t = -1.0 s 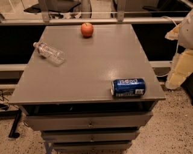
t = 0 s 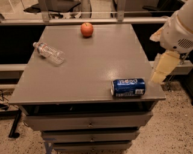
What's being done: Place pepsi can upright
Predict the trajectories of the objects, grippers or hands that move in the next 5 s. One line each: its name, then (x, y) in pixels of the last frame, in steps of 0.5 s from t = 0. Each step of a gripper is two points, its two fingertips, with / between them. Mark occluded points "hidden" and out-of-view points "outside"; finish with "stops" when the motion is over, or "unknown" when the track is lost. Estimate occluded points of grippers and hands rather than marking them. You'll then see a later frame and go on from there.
blue pepsi can: (128, 88) (128, 88) (128, 88) (128, 88) (128, 88) (127, 84) (122, 78) (122, 70) (123, 62) (125, 63) (130, 65)
robot gripper: (153, 85)/(151, 38) (133, 92)/(134, 48) (125, 97)/(126, 56) (121, 103)/(122, 64) (120, 99)/(119, 76) (117, 93)/(117, 76) (112, 86)/(112, 70) (113, 75)/(113, 60) (113, 65)/(115, 51) (117, 64)/(119, 51) (125, 65)/(128, 52)

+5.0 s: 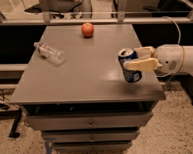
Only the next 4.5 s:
blue pepsi can: (130, 65) (130, 66) (131, 67) (131, 71) (131, 74) (131, 72) stops
robot gripper: (125, 65)/(128, 52) (126, 67)/(129, 54) (128, 69)/(130, 56) (128, 74)/(131, 59) (129, 76)/(132, 62) (127, 77)/(131, 65) (129, 87)/(136, 63) (133, 93)/(135, 63) (138, 95)/(135, 62) (155, 93)/(148, 58)

